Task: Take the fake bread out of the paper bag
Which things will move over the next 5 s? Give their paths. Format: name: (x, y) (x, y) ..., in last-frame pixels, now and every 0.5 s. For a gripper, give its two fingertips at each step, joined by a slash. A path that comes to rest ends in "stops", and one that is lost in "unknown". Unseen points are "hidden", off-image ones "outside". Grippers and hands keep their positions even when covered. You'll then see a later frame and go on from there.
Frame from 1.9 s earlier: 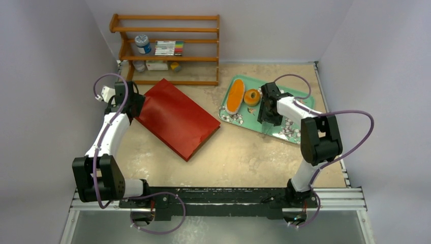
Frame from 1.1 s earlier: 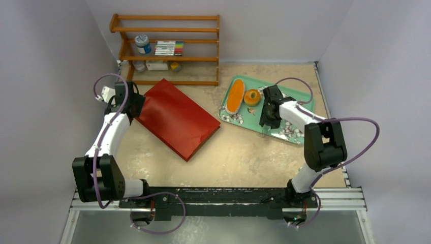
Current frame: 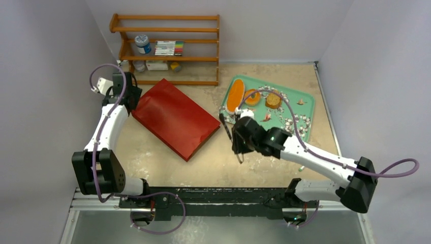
black-tipped metal tongs: (232, 139) (226, 155) (219, 171) (214, 169) (210, 166) (211, 166) (212, 166) (209, 162) (205, 158) (201, 154) (196, 149)
robot's left gripper: (135, 101)/(138, 93) (136, 100)/(139, 92) (137, 100)/(141, 93) (138, 101)/(142, 93) (139, 102)/(143, 94) (138, 102)/(142, 95) (138, 102)/(142, 95) (138, 102)/(142, 95) (139, 103)/(143, 96) (140, 104)/(144, 97) (141, 107)/(145, 101)
robot's right gripper: (234, 148)/(240, 146) (234, 180)/(239, 176) (226, 180)/(231, 176) (219, 178)/(224, 174) (218, 174)/(223, 170) (219, 175)/(224, 170) (220, 174)/(224, 170) (216, 169)/(221, 165) (213, 167)/(217, 163) (210, 164)/(214, 160) (204, 158)/(208, 154)

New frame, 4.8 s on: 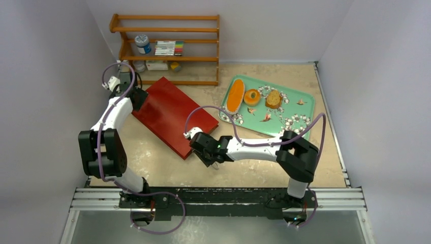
black-tipped metal tongs: (198, 150) (194, 147) (190, 145) (203, 152) (213, 160) (207, 159) (201, 158) (195, 154) (189, 145) (187, 140) (189, 138)
robot's left gripper: (140, 105)/(145, 98) (142, 111)/(146, 104) (143, 112)/(147, 105) (144, 107)/(148, 100) (145, 102)/(149, 95) (143, 98)/(147, 91) (140, 98)/(144, 90) (134, 98)/(138, 91) (134, 103)/(138, 96) stops
robot's right gripper: (206, 160)/(210, 156) (199, 156)/(204, 152) (199, 155)/(203, 151) (213, 165)/(217, 161) (220, 170)/(224, 166) (208, 171)/(217, 163) (206, 166)/(213, 160) (199, 163)/(207, 156) (194, 152)/(202, 146) (188, 145)/(194, 139) (195, 145)/(197, 144)

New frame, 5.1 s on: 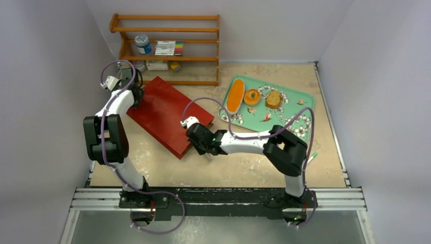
black-tipped metal tongs: (193, 140) (206, 156) (218, 160) (228, 158) (237, 151) (261, 112) (277, 109) (281, 112) stops
golden oval bread roll: hidden (196, 144) (205, 140) (218, 133) (230, 123) (264, 88) hidden hidden hidden (286, 100) (286, 100)
robot's right gripper: (199, 148)/(200, 146) (211, 163)/(213, 162) (225, 174)/(226, 173) (234, 172)/(236, 171) (240, 158)/(242, 158) (259, 115)/(261, 115) (281, 114)/(282, 115) (275, 119)/(281, 122) (275, 121)/(281, 124) (280, 120)/(285, 123) (277, 122)/(284, 126)

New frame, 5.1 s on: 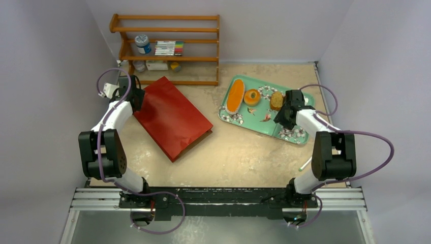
black-tipped metal tongs: (281, 115) (281, 115) (281, 110) (279, 113) (279, 115) (279, 115) (248, 126) (231, 146) (224, 154) (220, 154) (216, 154)
robot's left gripper: (139, 103)/(141, 95) (139, 103)/(142, 95) (139, 103)/(141, 94) (139, 103)/(141, 94) (139, 103)/(141, 94) (139, 102)/(141, 94) (133, 98)/(135, 89) (120, 107)/(121, 93) (124, 109)/(125, 95) (127, 109)/(127, 98) (128, 101)/(128, 100)
robot's right gripper: (277, 122)/(284, 126) (277, 123)/(283, 127) (276, 115)/(282, 119) (274, 118)/(280, 122) (275, 120)/(280, 124) (275, 119)/(279, 122) (247, 131)/(251, 131) (231, 155)/(235, 154) (228, 163)/(231, 161) (222, 163)/(226, 161) (219, 160)/(222, 158)

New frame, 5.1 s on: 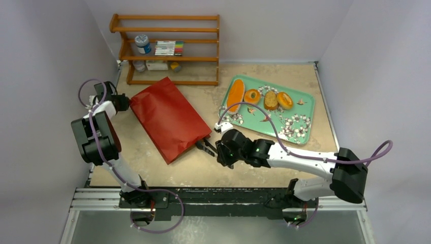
red paper bag: (169, 119) (169, 118) (167, 115) (167, 111) (169, 117) (169, 113) (171, 109) (172, 110) (172, 116) (178, 130) (177, 128)
black-tipped metal tongs: (215, 154) (213, 154) (213, 155) (211, 154) (209, 153) (209, 152) (208, 150) (207, 148) (207, 148) (209, 149) (216, 153)
small orange bread piece: hidden hidden hidden hidden hidden hidden hidden (178, 157) (183, 160) (199, 166) (199, 161)
robot's left gripper: (129, 101)/(129, 101) (126, 95)/(126, 95) (126, 93)/(125, 93) (124, 85)/(124, 84) (127, 91)/(127, 90) (128, 82)/(128, 81) (130, 79)/(130, 78) (133, 77)/(133, 76) (131, 92)/(131, 91) (133, 118)/(133, 118) (131, 122)/(131, 121)
robot's right gripper: (218, 160)/(221, 158) (217, 161)/(220, 159) (216, 163)/(219, 161) (214, 161)/(217, 159) (213, 159)/(216, 158) (212, 160)/(215, 158) (211, 156)/(214, 154) (211, 155)/(214, 153) (210, 155)/(213, 153) (213, 155)/(217, 152) (220, 159)/(226, 154)

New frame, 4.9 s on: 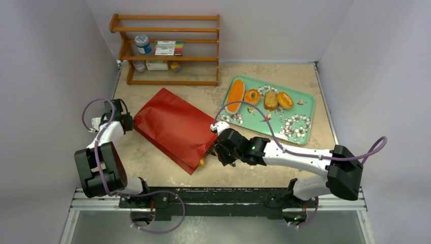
red paper bag: (177, 128) (176, 127) (175, 126) (172, 125) (169, 124) stops
black-tipped metal tongs: (216, 152) (218, 160) (217, 161) (215, 159) (212, 158) (215, 159) (215, 164) (215, 170) (213, 173) (208, 171) (204, 170)
small orange bread piece: (199, 161) (198, 160) (194, 159) (191, 158) (188, 156) stops
robot's left gripper: (131, 122)/(131, 121) (131, 122)/(131, 121) (131, 117)/(131, 116) (128, 116)/(128, 115) (125, 115)/(125, 115) stops
robot's right gripper: (219, 158)/(225, 154) (223, 157)/(230, 152) (220, 162)/(231, 155) (217, 166)/(228, 159) (212, 163)/(219, 159) (217, 165)/(222, 161) (219, 168)/(224, 165) (218, 180)/(222, 176) (213, 178)/(217, 174) (209, 178)/(214, 173) (206, 176)/(210, 172)

